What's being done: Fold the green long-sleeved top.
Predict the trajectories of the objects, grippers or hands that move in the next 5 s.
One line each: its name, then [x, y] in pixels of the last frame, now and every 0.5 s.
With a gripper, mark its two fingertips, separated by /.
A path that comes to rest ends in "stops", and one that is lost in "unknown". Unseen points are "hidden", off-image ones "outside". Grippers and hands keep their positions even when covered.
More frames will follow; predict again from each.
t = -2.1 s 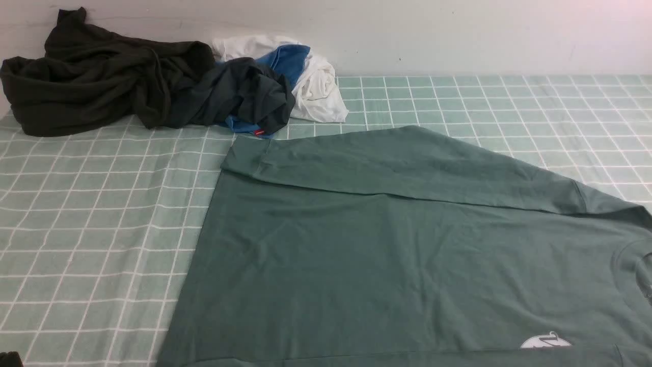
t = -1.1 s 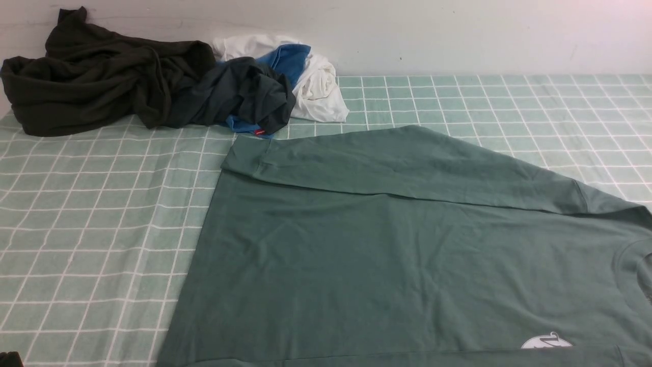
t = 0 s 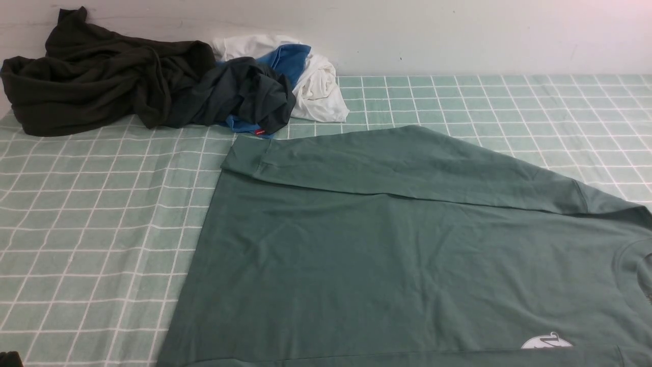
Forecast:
robot's left gripper: [16, 365]/[16, 365] [61, 356]/[61, 356] [61, 339]/[61, 339] [44, 262]/[44, 262] [191, 358]/outside [201, 349]/outside [217, 365]/[217, 366] [281, 200]/[281, 201] [269, 196]/[269, 197] [273, 197]/[274, 198] [275, 198]/[276, 199]
robot's right gripper: outside outside outside outside [627, 364]/[627, 364] [623, 351]/[623, 351] [619, 345]/[619, 345] outside [649, 310]/[650, 310] [609, 349]/[648, 348] [611, 350]/[626, 350]

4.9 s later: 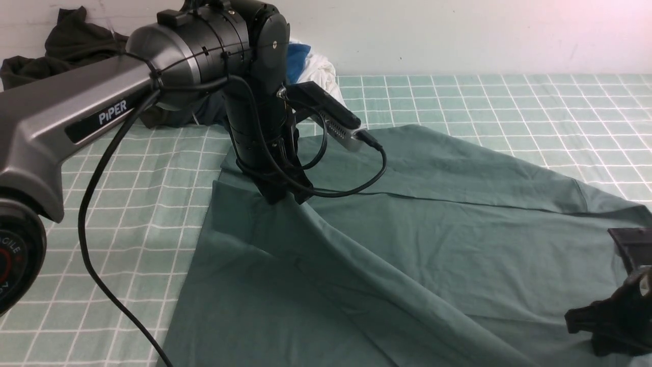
robot's left gripper: [274, 198]/[276, 199] [275, 198]/[276, 199] [275, 196]/[281, 203] [227, 130]/[261, 148] [214, 161]/[246, 168] [230, 168]/[242, 170] [248, 146]/[254, 148] [251, 148]/[253, 148] [193, 145]/[195, 145] [161, 335]/[183, 346] outside
robot's right gripper: [606, 352]/[637, 353] [638, 352]/[639, 351] outside outside [615, 256]/[650, 255] [614, 253]/[648, 252] [614, 253]/[648, 252] [612, 253]/[646, 252] [612, 240]/[647, 236] [590, 285]/[623, 272] [578, 336]/[606, 312]

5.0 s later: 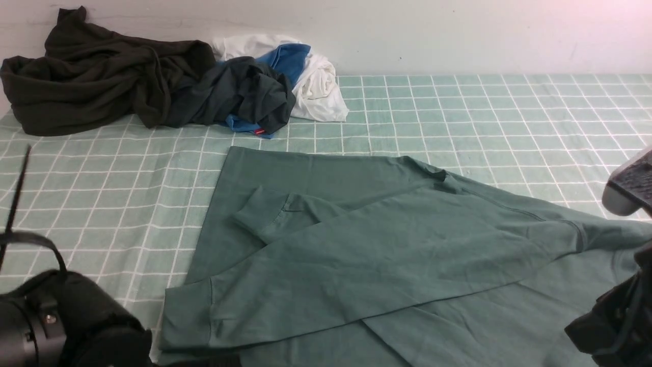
green long-sleeved top: [405, 278] [405, 278] [405, 278] [391, 284] [391, 285] [391, 285] [387, 255] [382, 224] [392, 224] stops
robot's left gripper: outside outside outside outside outside outside [142, 352]/[143, 354] [176, 142]/[177, 143] [200, 140]/[208, 148] [205, 143]/[225, 154] [218, 254]/[218, 254]
robot's right gripper: [578, 336]/[606, 312] [580, 331]/[607, 306] [586, 330]/[614, 305] outside/[589, 324] outside outside [546, 316]/[546, 313] [515, 172]/[516, 170] [502, 155]/[518, 143] [515, 217]/[541, 209] [633, 243]/outside

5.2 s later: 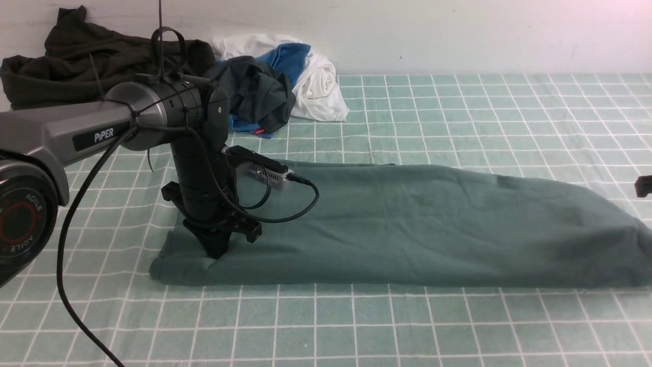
green long-sleeved top: [393, 227] [393, 227] [395, 226] [381, 224] [341, 225] [317, 226] stops
robot's left gripper: [218, 255]/[218, 255] [218, 256]/[218, 256] [218, 250]/[218, 250] [155, 116]/[155, 116] outside outside outside outside stops
robot's right gripper: outside [649, 249]/outside [637, 252]/outside outside [341, 113]/[344, 112] [212, 179]/[228, 174] [264, 91]/[291, 75] [475, 150]/[475, 149] [622, 238]/[622, 237] [618, 225]/[618, 225] outside

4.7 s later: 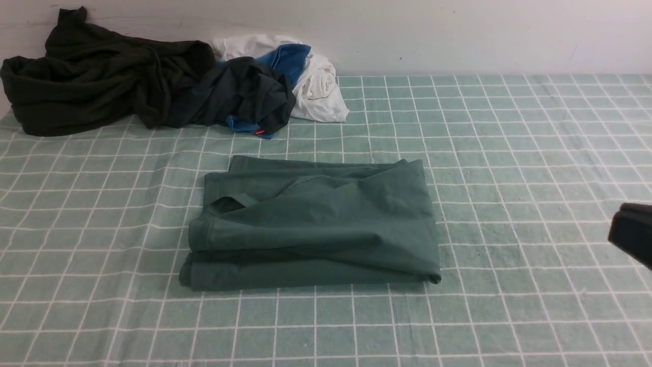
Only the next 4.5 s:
robot's left gripper: outside outside outside outside outside outside [7, 363]/[7, 363] stops
robot's right gripper: [619, 220]/[619, 220] outside outside stops

